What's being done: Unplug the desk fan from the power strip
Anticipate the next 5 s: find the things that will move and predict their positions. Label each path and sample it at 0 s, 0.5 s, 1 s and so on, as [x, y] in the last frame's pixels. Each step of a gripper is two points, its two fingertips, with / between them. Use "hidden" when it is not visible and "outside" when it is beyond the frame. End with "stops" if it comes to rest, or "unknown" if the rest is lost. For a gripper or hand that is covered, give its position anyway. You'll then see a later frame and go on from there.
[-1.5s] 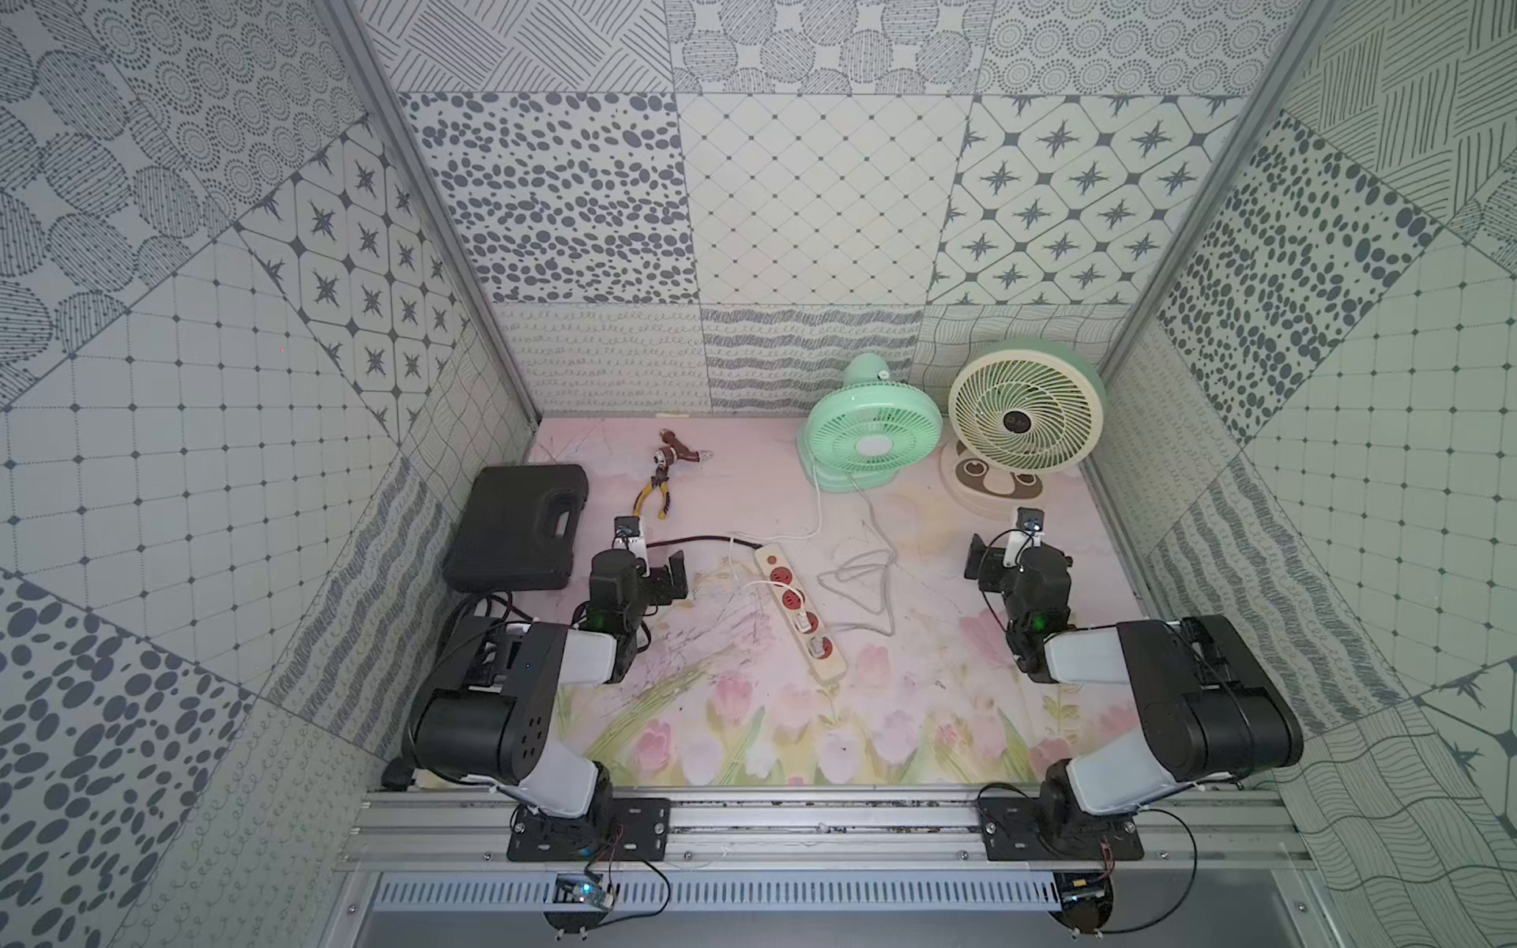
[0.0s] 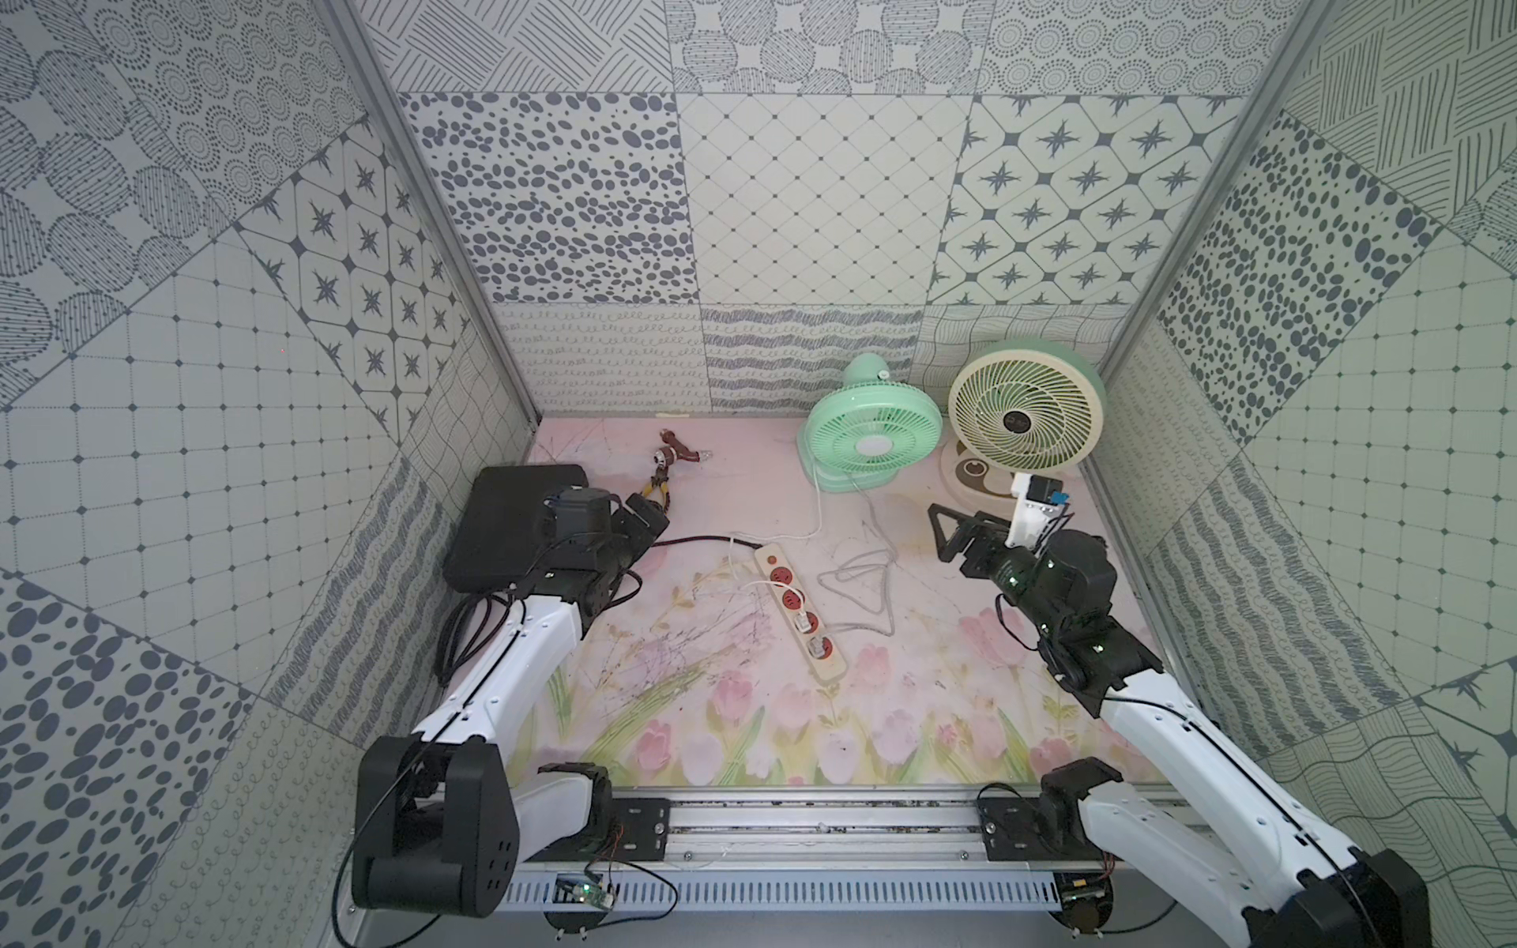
left gripper: [664, 526]/[638, 495] [693, 542]/[700, 511] [723, 558]/[763, 526] [748, 571]/[811, 540] [754, 573]/[801, 550] stops
right gripper: [943, 559]/[932, 507] [921, 581]/[906, 529] [898, 603]/[881, 551] [879, 623]/[860, 571] [874, 632]/[855, 579] [871, 644]/[849, 592] [862, 661]/[835, 614] [845, 675]/[817, 638] [833, 680]/[809, 654] [837, 680]/[815, 661] [829, 672]/[809, 649]

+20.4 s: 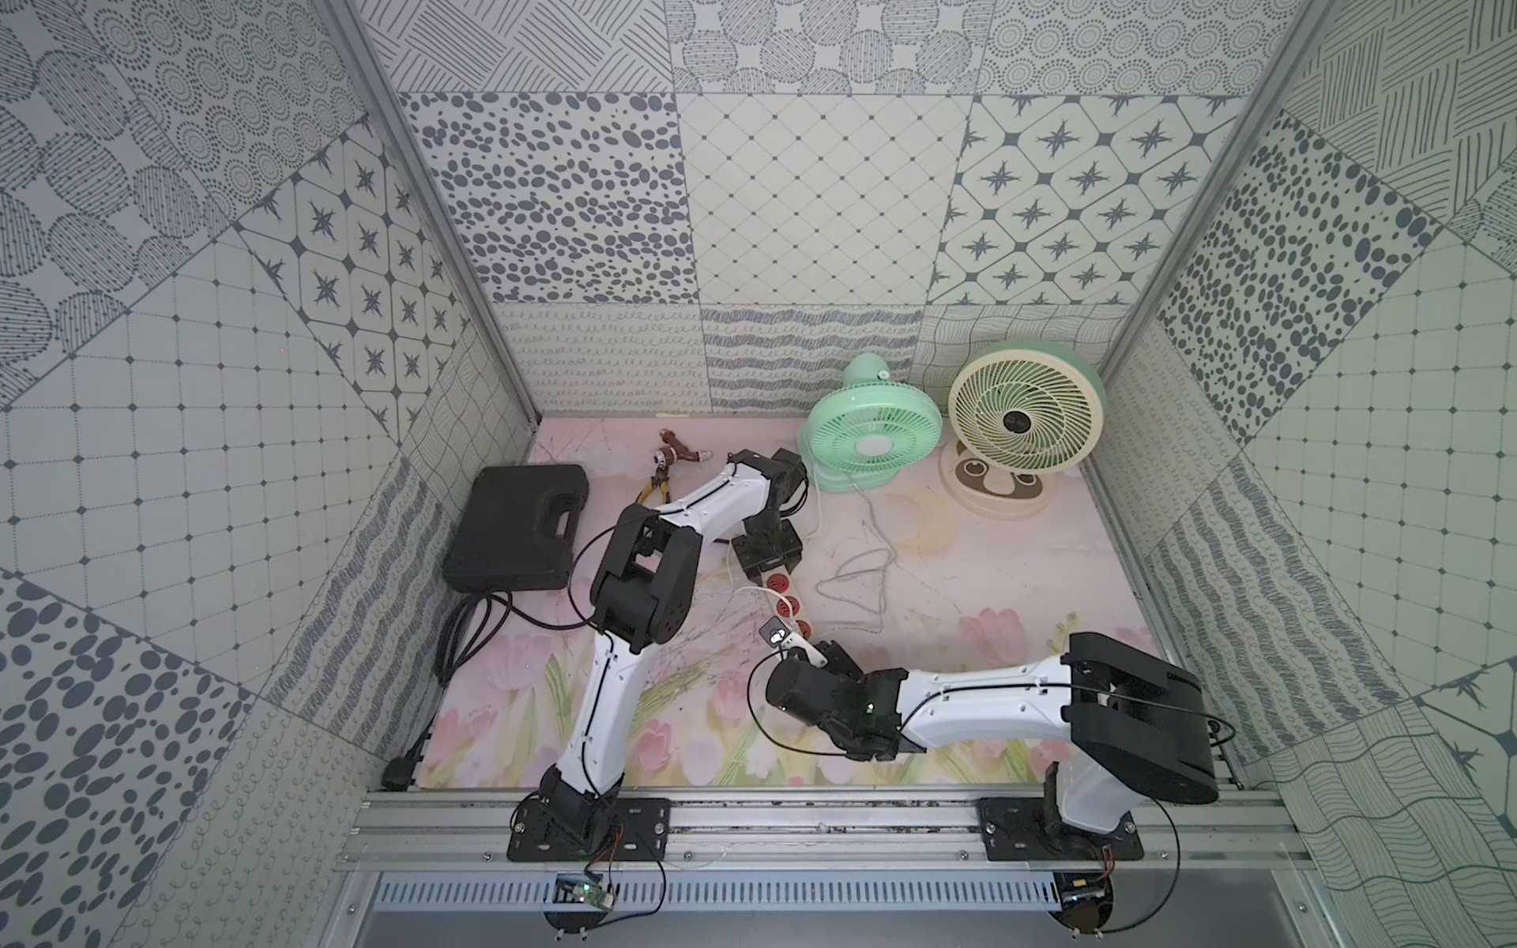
white fan plug: hidden [823, 647] [820, 642] [874, 603] [899, 581] [907, 576] [915, 581] hidden hidden [917, 590] [917, 590]
right gripper: [808, 664]/[820, 647] [825, 662]/[820, 642] [823, 656]/[808, 635] [873, 616]/[864, 593] [895, 588]/[889, 569] [902, 577]/[897, 561] [912, 575]/[905, 553] [897, 601]/[879, 566] [859, 630]/[838, 599] [823, 656]/[799, 630] [815, 659]/[792, 631]

